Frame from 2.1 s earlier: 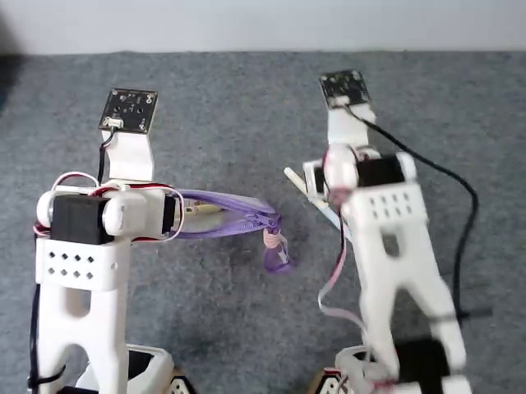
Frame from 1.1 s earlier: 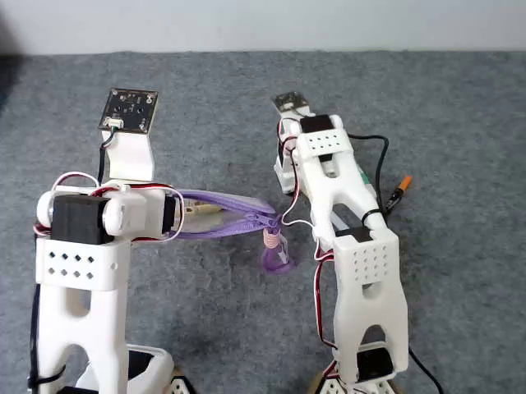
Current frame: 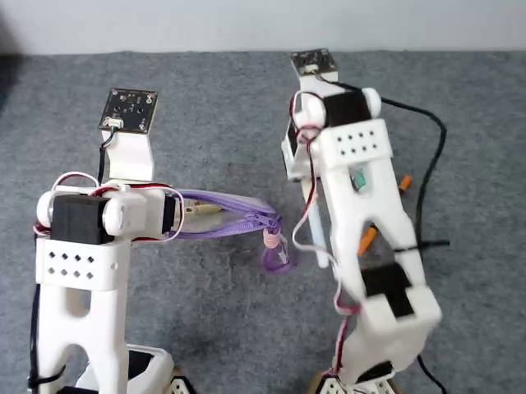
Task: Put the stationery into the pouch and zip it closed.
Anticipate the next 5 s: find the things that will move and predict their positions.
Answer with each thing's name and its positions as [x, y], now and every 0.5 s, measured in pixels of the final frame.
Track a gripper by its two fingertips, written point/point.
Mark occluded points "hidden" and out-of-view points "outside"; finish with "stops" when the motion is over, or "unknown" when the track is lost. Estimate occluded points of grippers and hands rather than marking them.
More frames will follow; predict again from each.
cream and light blue pen: [313, 210] [304, 236] [260, 194] [227, 170] [226, 199] [217, 212] [215, 213] [213, 216] stops
right gripper: [302, 174]/[313, 171] [289, 201]/[306, 197] [244, 161]/[264, 155] [210, 144]/[230, 135] [202, 186]/[218, 173] [212, 197]/[235, 173] [300, 195]/[324, 186] [370, 185]/[394, 184] [387, 184]/[409, 187] [388, 185]/[409, 191] [385, 183]/[399, 189]

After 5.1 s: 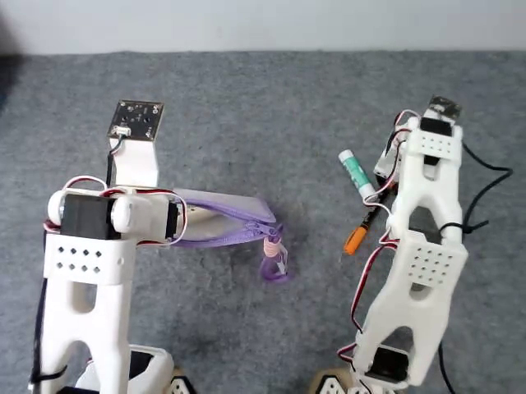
purple zipper pouch: [217, 219] [217, 219] [219, 219] [229, 216] [236, 217] [243, 218] stops
cream and light blue pen: [212, 217] [212, 217] [213, 215] [216, 210] hidden hidden [230, 211] stops
orange and black marker: [372, 214] [368, 206] [362, 204] [342, 220] [295, 209] [248, 198] [249, 216] stops
left gripper: [151, 214]/[156, 221] [151, 214]/[156, 221] [153, 213]/[158, 220] [162, 210]/[167, 217] [168, 211]/[173, 217] [175, 211]/[180, 217] stops
right gripper: [385, 182]/[396, 188] [377, 167]/[389, 171] [369, 159]/[381, 161] [344, 175]/[361, 174] [284, 172]/[300, 167] [223, 170]/[238, 159] [253, 165]/[286, 138] [326, 133]/[354, 128] [344, 150]/[368, 148] [338, 158]/[361, 156] [339, 162]/[360, 160]

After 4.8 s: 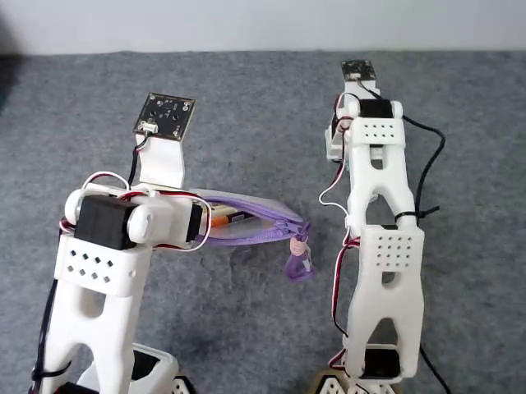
purple zipper pouch: [245, 218] [245, 218] [245, 218] [247, 218] [248, 218] [251, 215] [256, 203] stops
cream and light blue pen: [230, 211] [230, 211] [230, 211] [232, 212] [235, 212] [237, 211] [240, 206] stops
green and white glue stick: [358, 176] [352, 179] [326, 179] [307, 172] [289, 165] [269, 156] [251, 151] [249, 177] [259, 200] [265, 210] [265, 210]
left gripper: [176, 211]/[181, 218] [176, 211]/[181, 218] [176, 211]/[181, 218] [178, 209]/[183, 215] [181, 207]/[186, 213] [184, 202]/[189, 209] [192, 190]/[196, 196] stops
right gripper: [338, 161]/[361, 158] [342, 164]/[358, 162] [316, 167]/[333, 164] [292, 162]/[316, 157] [269, 156]/[298, 151] [246, 148]/[280, 141] [229, 142]/[259, 129] [229, 168]/[254, 155] [257, 179]/[281, 165] [291, 210]/[316, 198] [306, 247]/[332, 238]

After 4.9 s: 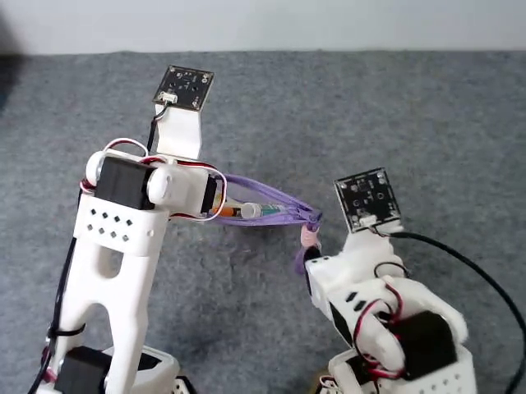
purple zipper pouch: [256, 203] [256, 203] [255, 204] [258, 202] [257, 196] [256, 192] [256, 190] [257, 194] [259, 211] [254, 218] [252, 221]
cream and light blue pen: [240, 206] [240, 206] [240, 206] [241, 206] hidden hidden hidden hidden [250, 213] [247, 219] [245, 223]
green and white glue stick: [265, 210] [265, 210] [264, 211] [265, 210] [266, 201] [265, 199] [265, 199] [266, 198] [270, 197] hidden hidden
left gripper: [194, 190]/[199, 197] [194, 190]/[199, 197] [194, 190]/[199, 197] [193, 189]/[209, 196] [182, 188]/[242, 204] [143, 184]/[194, 192] [113, 178]/[140, 176] [146, 173]/[168, 174] [197, 200]/[221, 203] [204, 201]/[226, 205] [213, 206]/[232, 213]
right gripper: [310, 249]/[335, 240] [291, 238]/[321, 230] [290, 234]/[315, 227] [300, 227]/[321, 221] [314, 202]/[334, 194] [319, 183]/[340, 172] [321, 172]/[343, 157] [317, 169]/[338, 154] [295, 163]/[316, 147] [272, 171]/[293, 156] [255, 175]/[275, 161]

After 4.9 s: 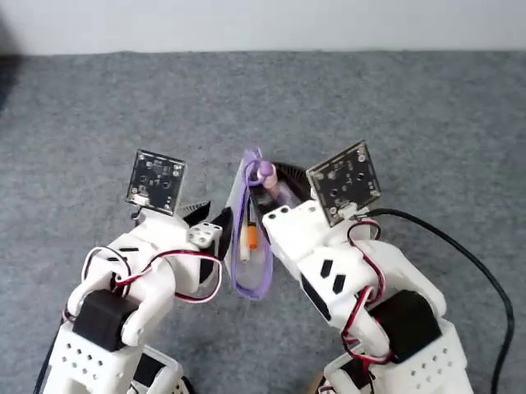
purple zipper pouch: [251, 223] [255, 211] [275, 201] [284, 200] [289, 207] [296, 197] [302, 200] [304, 217] [306, 203] [288, 160] [279, 168]
orange and black marker: [252, 215] [258, 209] hidden hidden hidden [319, 181] hidden hidden hidden hidden hidden
left gripper: [210, 202]/[229, 208] [226, 223]/[245, 233] [247, 203]/[263, 215] [244, 204]/[261, 216] [201, 214]/[238, 233] [144, 200]/[202, 215] [150, 183]/[212, 196] [196, 176]/[253, 195] [168, 177]/[227, 188] [145, 169]/[214, 180] [173, 163]/[241, 178]
right gripper: [254, 177]/[275, 163] [258, 164]/[279, 151] [239, 161]/[258, 143] [256, 190]/[273, 173] [265, 200]/[284, 187] [257, 238]/[275, 225] [249, 265]/[266, 253] [246, 270]/[263, 257] [261, 215]/[280, 201] [260, 117]/[279, 102] [258, 117]/[278, 102]

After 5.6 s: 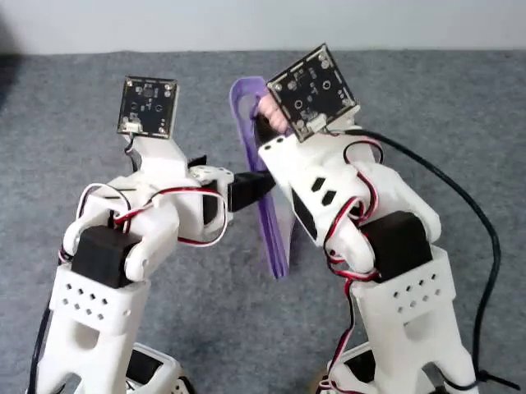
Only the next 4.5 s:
purple zipper pouch: [268, 178] [266, 178] [261, 180] [248, 181] [233, 190] [220, 206] [213, 216] stops
orange and black marker: hidden hidden hidden [259, 197] [247, 198] [234, 208] [228, 217] stops
green and white glue stick: hidden [270, 195] [269, 198] [261, 198] [246, 204] [233, 218] [227, 228] stops
left gripper: [206, 156]/[275, 176] [210, 145]/[268, 165] [214, 147]/[261, 165] [219, 147]/[241, 154] [209, 155]/[226, 157] [201, 160]/[218, 161] stops
right gripper: [256, 117]/[277, 103] [258, 130]/[277, 115] [253, 139]/[272, 123] [250, 144]/[269, 128] [265, 120]/[284, 104] [281, 99]/[299, 82] [279, 121]/[297, 105] [261, 161]/[280, 145] [243, 165]/[265, 146] [225, 168]/[250, 146]

